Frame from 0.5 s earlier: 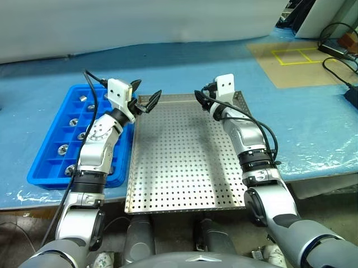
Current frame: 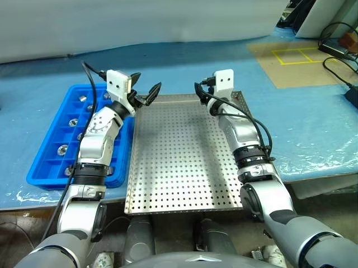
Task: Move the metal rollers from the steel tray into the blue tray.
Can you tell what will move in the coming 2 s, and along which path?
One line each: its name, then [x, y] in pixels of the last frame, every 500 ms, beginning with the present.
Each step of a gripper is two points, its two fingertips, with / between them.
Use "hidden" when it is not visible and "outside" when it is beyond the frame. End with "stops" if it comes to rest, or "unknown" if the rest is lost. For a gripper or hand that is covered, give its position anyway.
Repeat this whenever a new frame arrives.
left gripper: [140, 73]/[161, 82] [138, 74]/[158, 83] [135, 78]/[156, 86] [135, 74]/[157, 82] [139, 70]/[160, 78]

